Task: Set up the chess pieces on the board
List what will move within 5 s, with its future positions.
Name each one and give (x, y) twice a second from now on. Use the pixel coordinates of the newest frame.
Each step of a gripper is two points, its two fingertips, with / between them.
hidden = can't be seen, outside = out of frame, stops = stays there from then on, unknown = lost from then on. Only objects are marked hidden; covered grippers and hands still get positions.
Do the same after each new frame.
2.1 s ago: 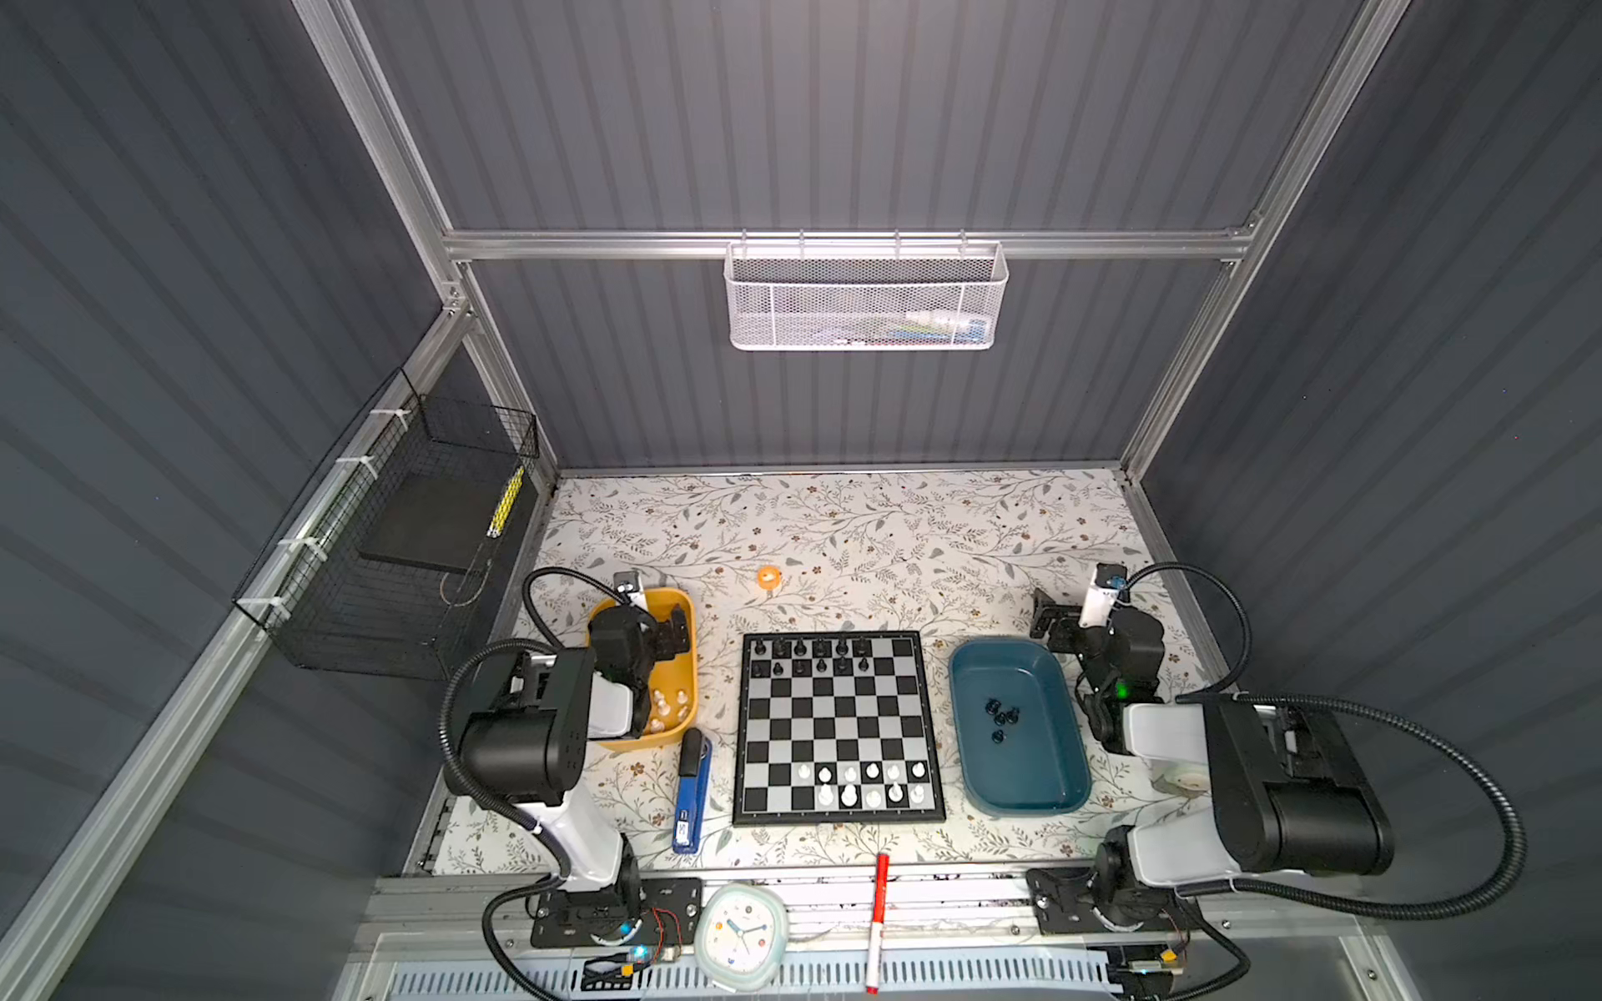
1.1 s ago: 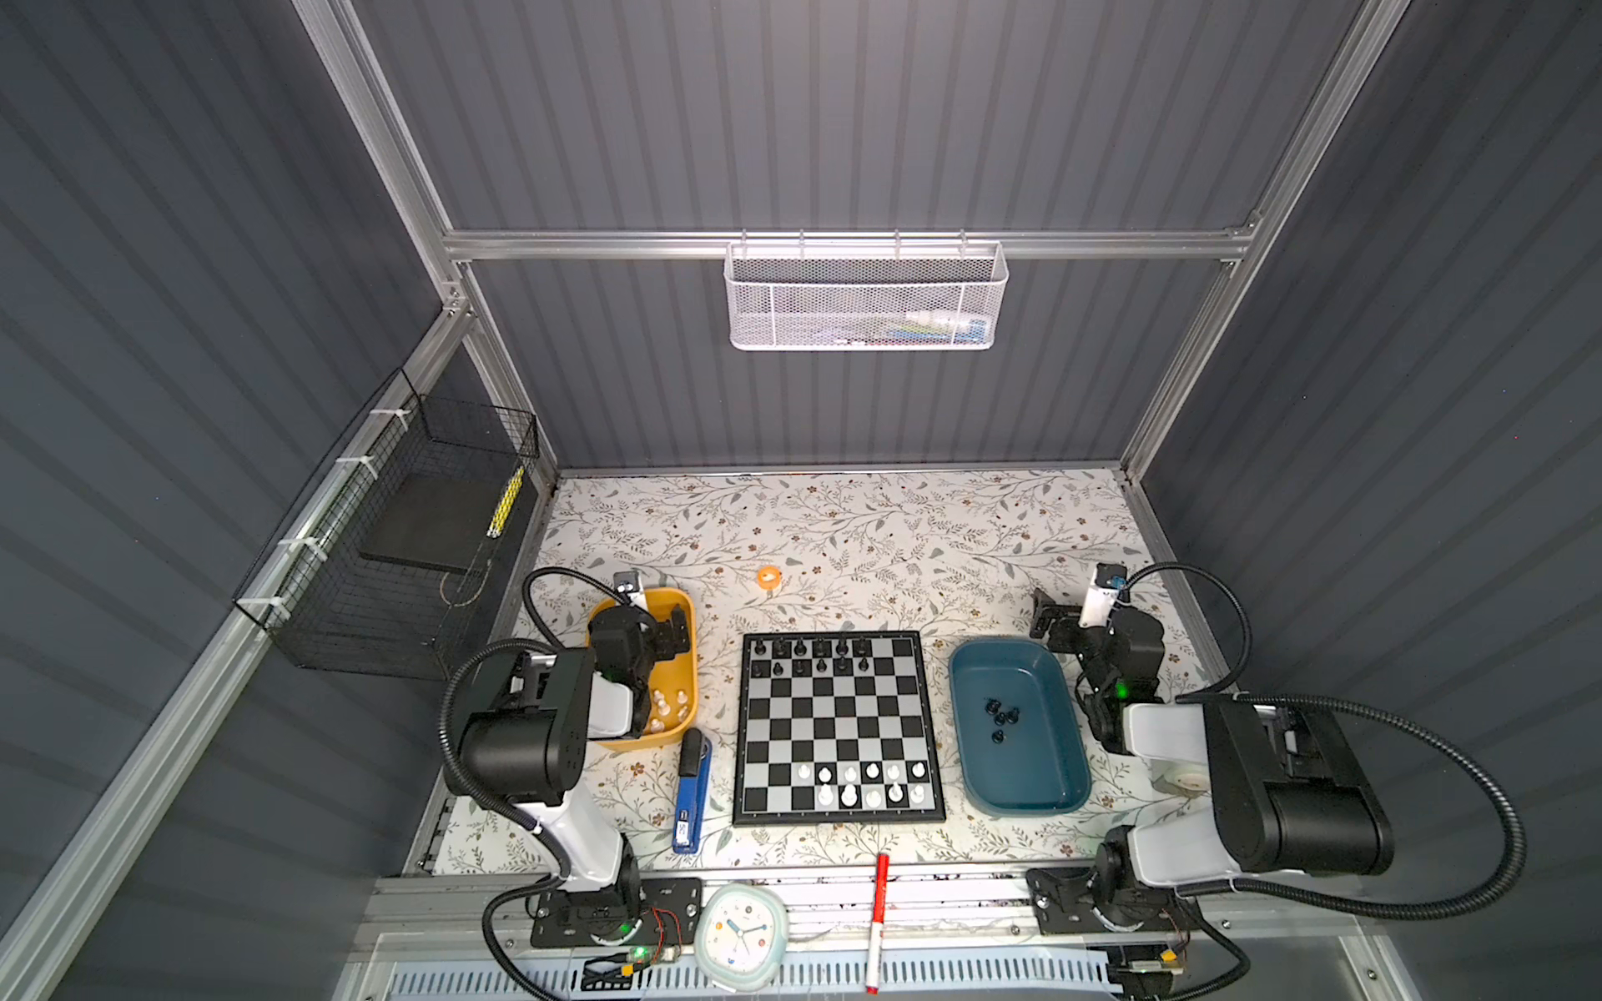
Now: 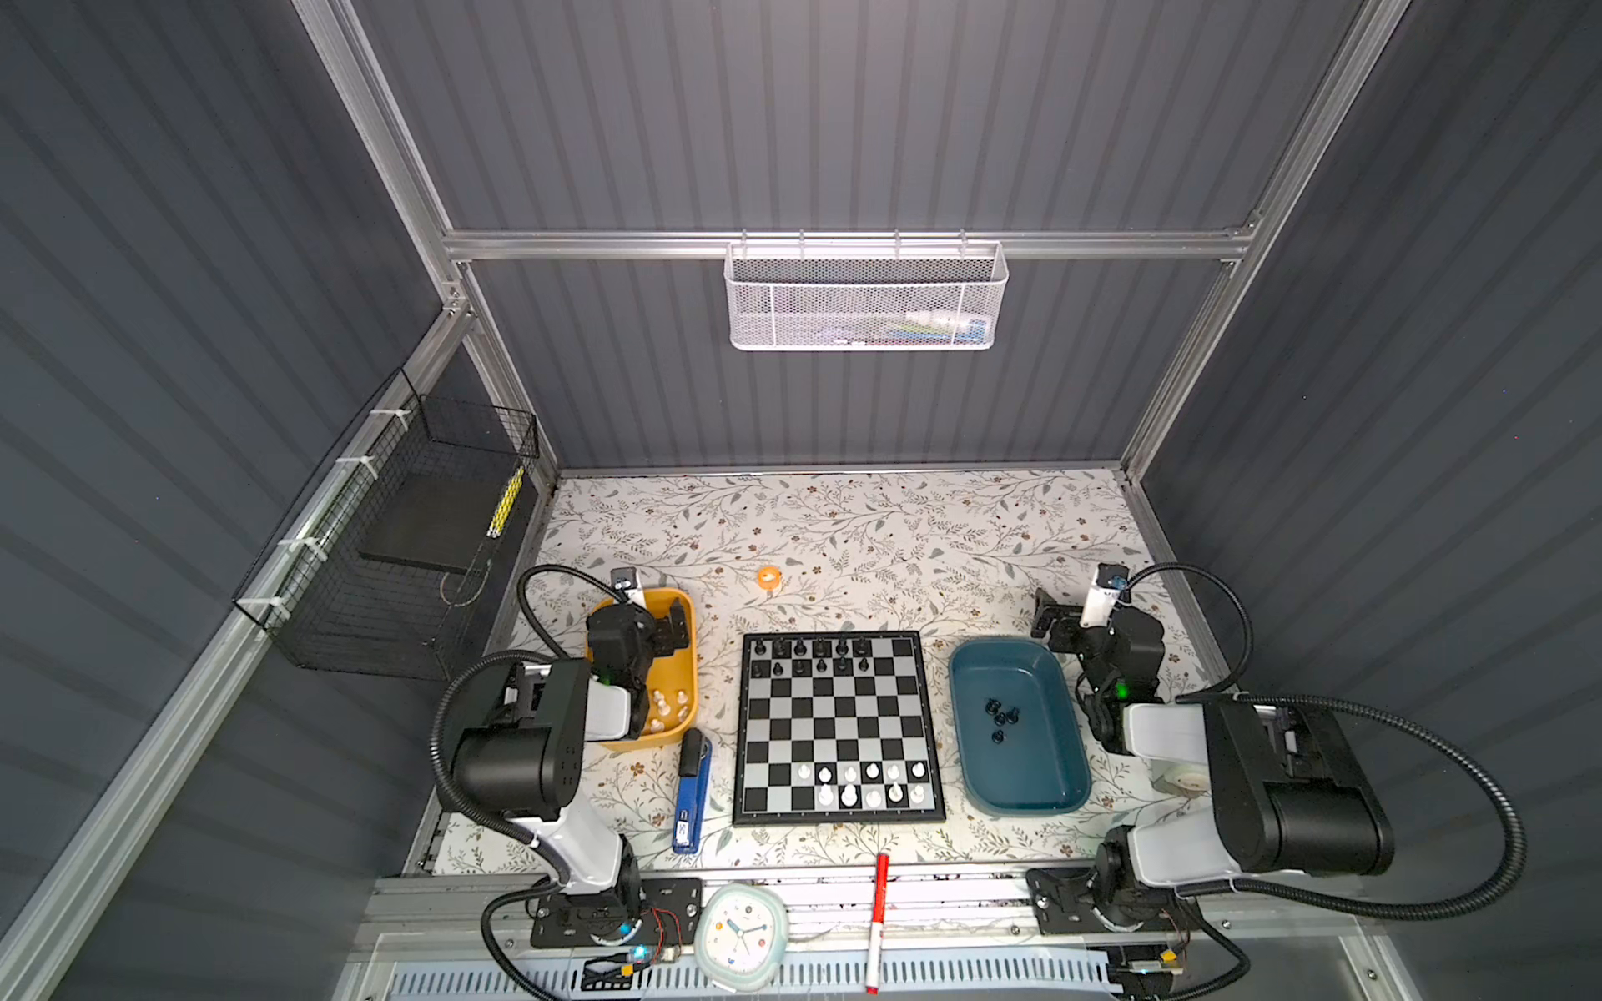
robot's left gripper: (618, 607)/(676, 602) (622, 598)/(680, 596) (620, 587)/(681, 592) (621, 586)/(682, 600) (623, 575)/(683, 604) (641, 585)/(697, 613) (649, 576)/(703, 601) (674, 580)/(724, 605) (712, 601)/(754, 637) stops
robot's right gripper: (1038, 592)/(1096, 596) (1048, 585)/(1108, 590) (1058, 552)/(1123, 567) (1049, 594)/(1106, 612) (1015, 626)/(1060, 635) (1002, 667)/(1038, 671) (995, 687)/(1024, 691) (990, 693)/(1020, 697) (987, 697)/(1015, 699) stops

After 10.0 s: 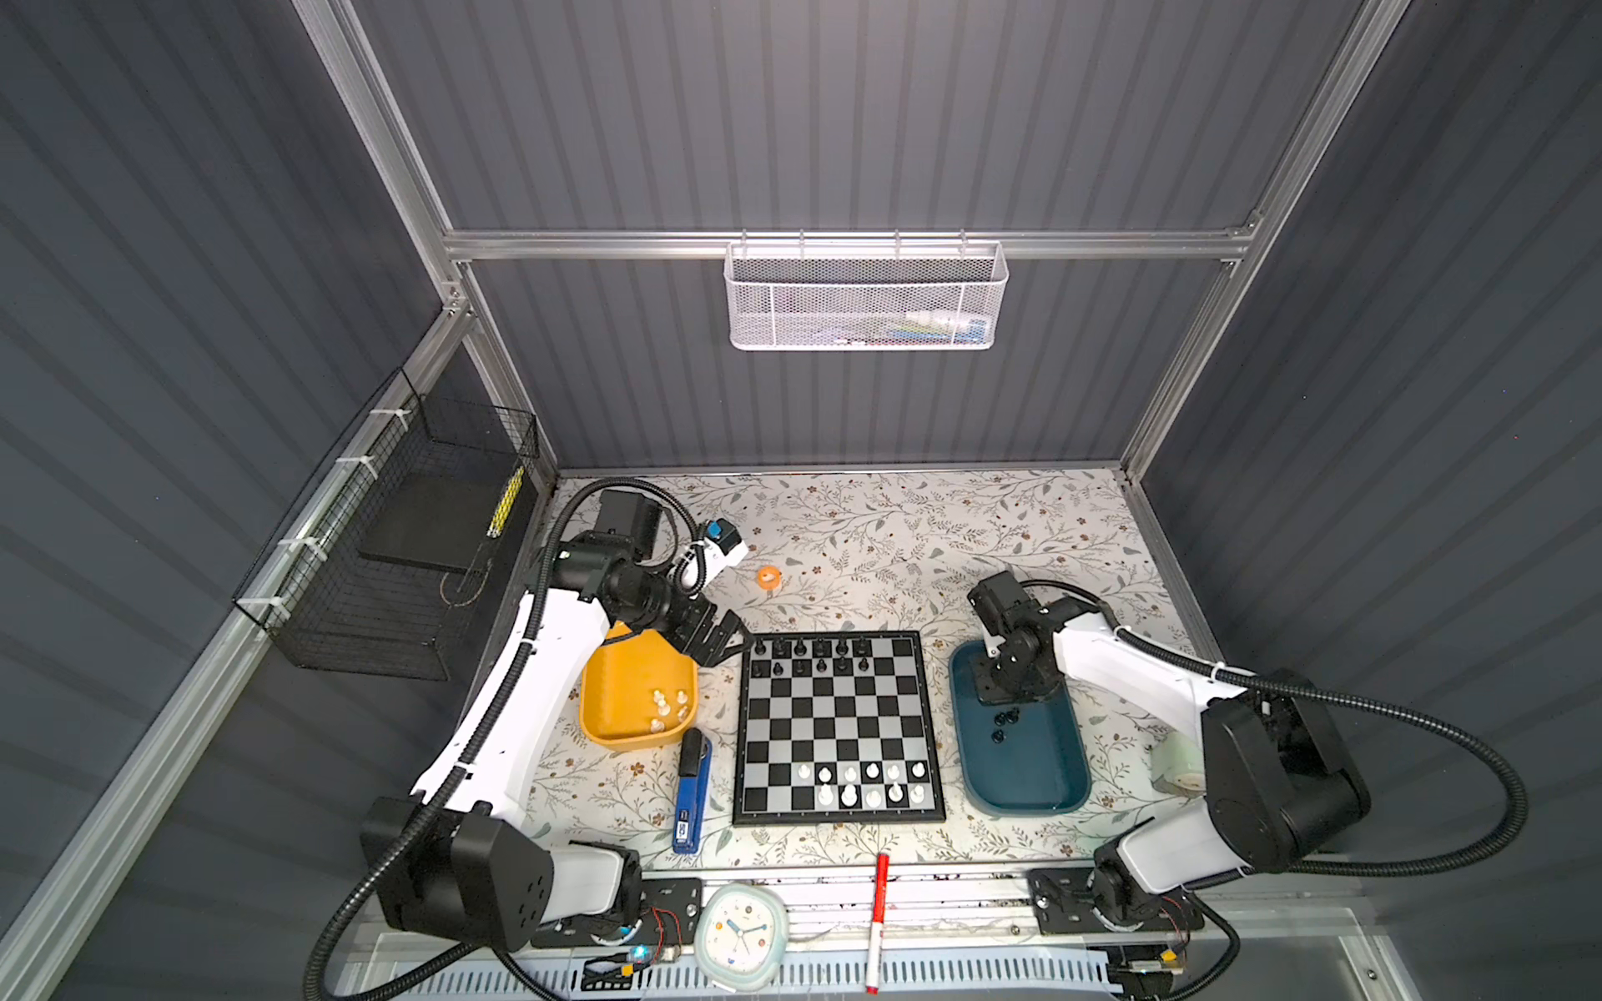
black chess piece: (991, 696) (991, 686) (983, 666) (964, 631) (911, 618) (889, 621) (881, 631) (881, 636) stops
robot's right gripper: (993, 693)/(997, 693) (997, 692)/(1001, 691) (994, 664)/(999, 663) (966, 630)/(971, 630) (914, 617)/(919, 616) (893, 626)/(897, 625) (880, 635)/(884, 634) stops

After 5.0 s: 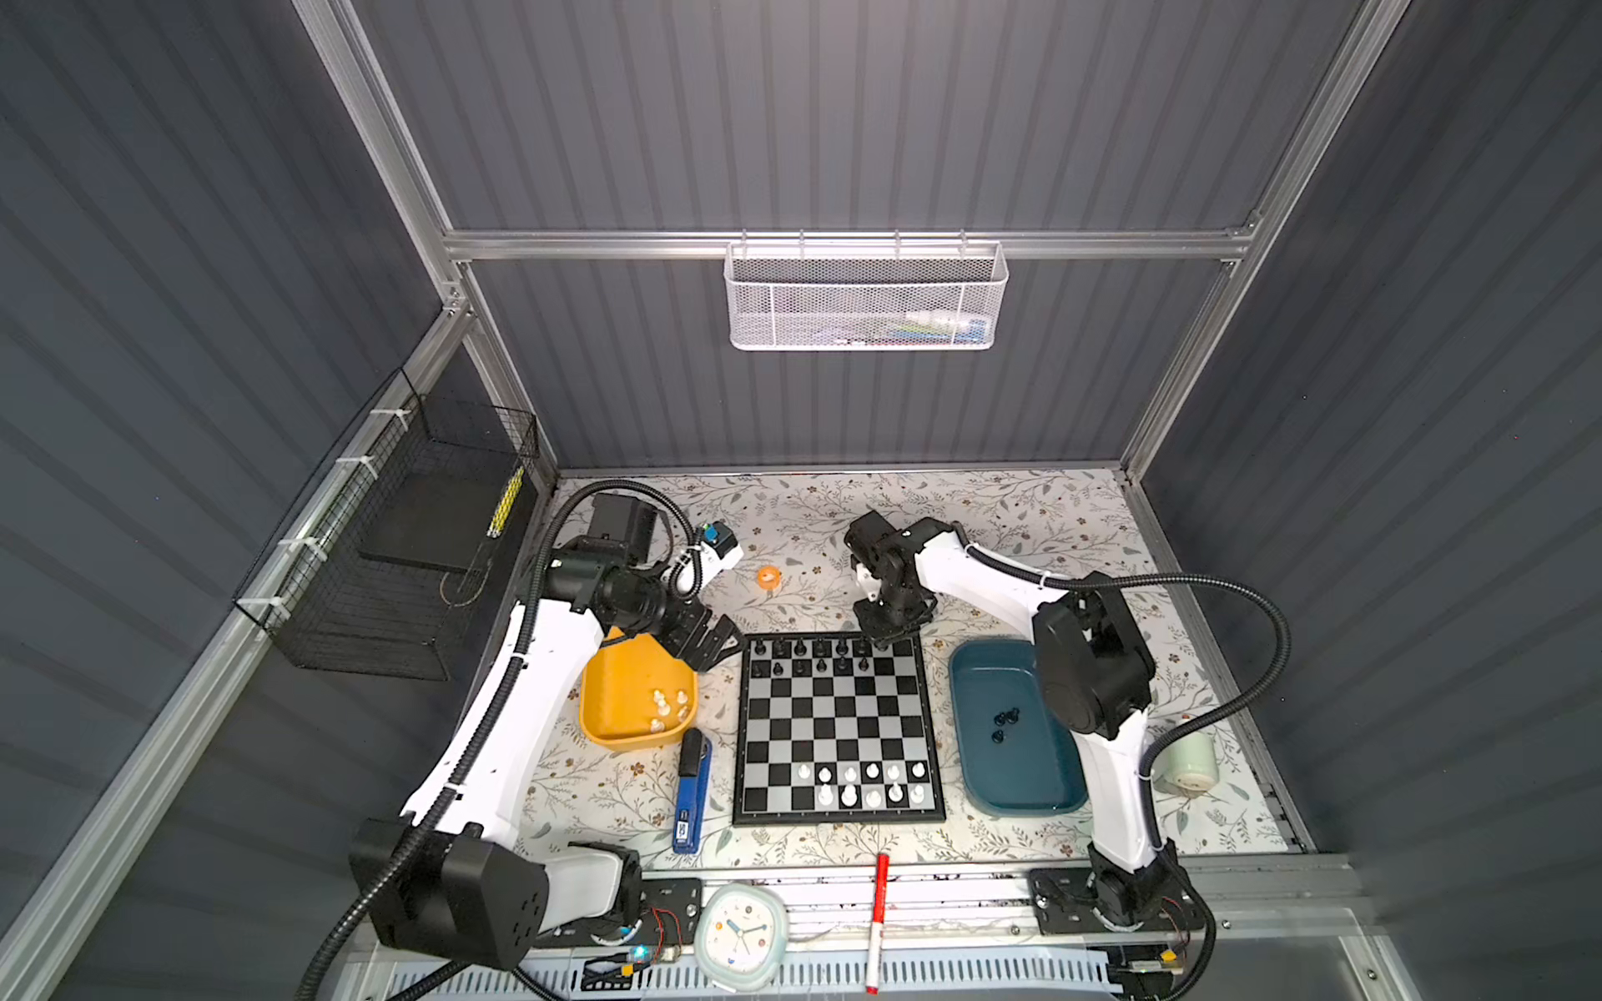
robot's right gripper: (874, 645)/(885, 641) (875, 644)/(888, 639) (875, 639)/(890, 633) (894, 605)/(910, 600) (1002, 688)/(1019, 688) (1016, 701)/(1032, 704) (1011, 698)/(1026, 701) (1008, 703)/(1024, 706) stops

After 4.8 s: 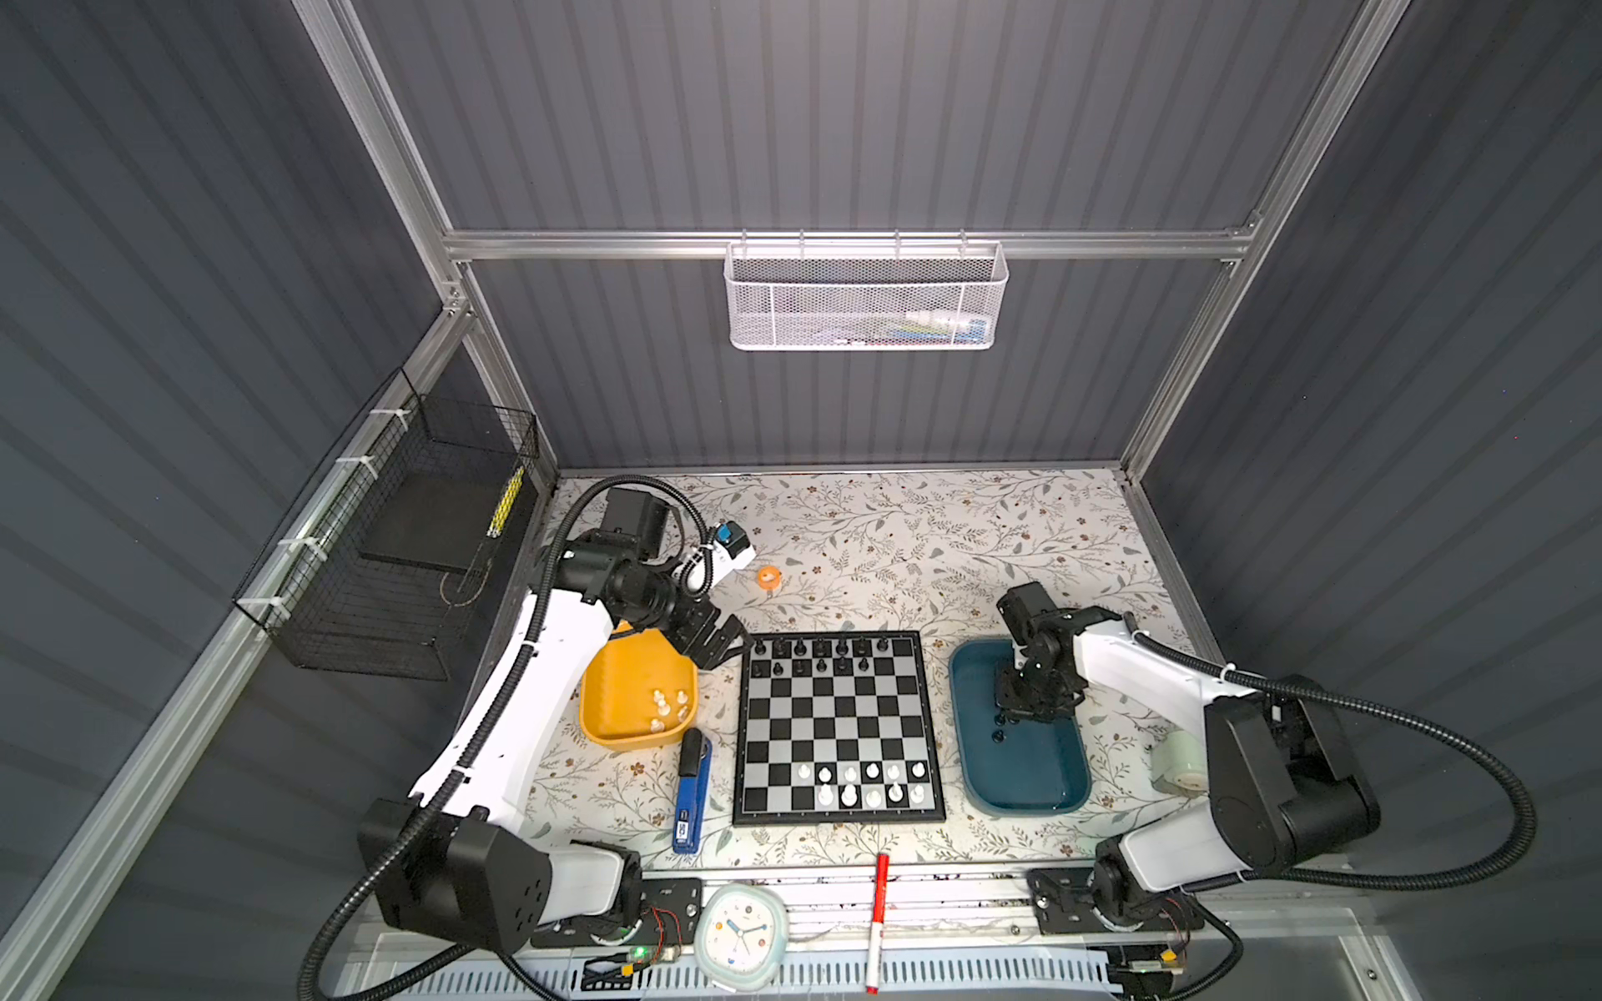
black chess piece: (1011, 716) (1012, 712) (1013, 707) (1012, 690) (1001, 656) (954, 632) (914, 614) (904, 623) (901, 633) stops
robot's right gripper: (1010, 713)/(1021, 715) (1013, 714)/(1020, 715) (1016, 706)/(1023, 707) (1019, 699)/(1026, 700) (1004, 652)/(1011, 652) (943, 605)/(950, 604) (916, 611)/(923, 610) (903, 624)/(910, 623) (898, 631)/(904, 630) stops

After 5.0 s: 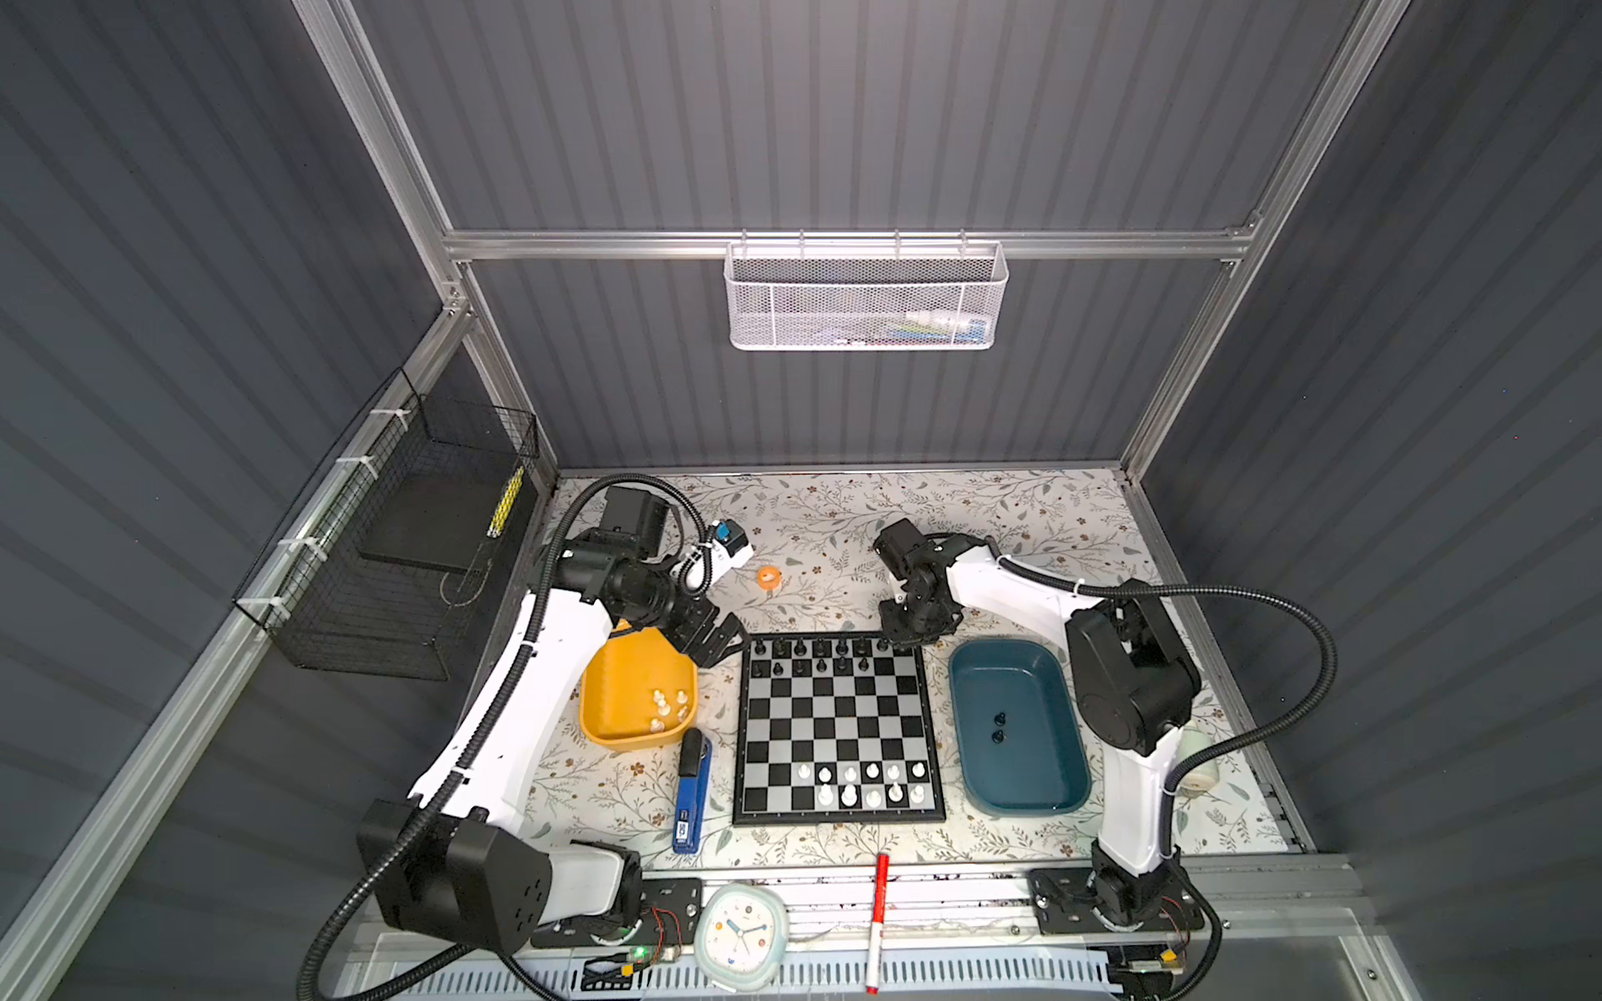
robot's right gripper: (898, 643)/(905, 642) (894, 642)/(907, 640) (896, 633)/(910, 630) (896, 601)/(912, 598) (953, 590)/(969, 589) (1013, 691)/(1030, 693) (1001, 706)/(1017, 709) (995, 711)/(1011, 713) stops

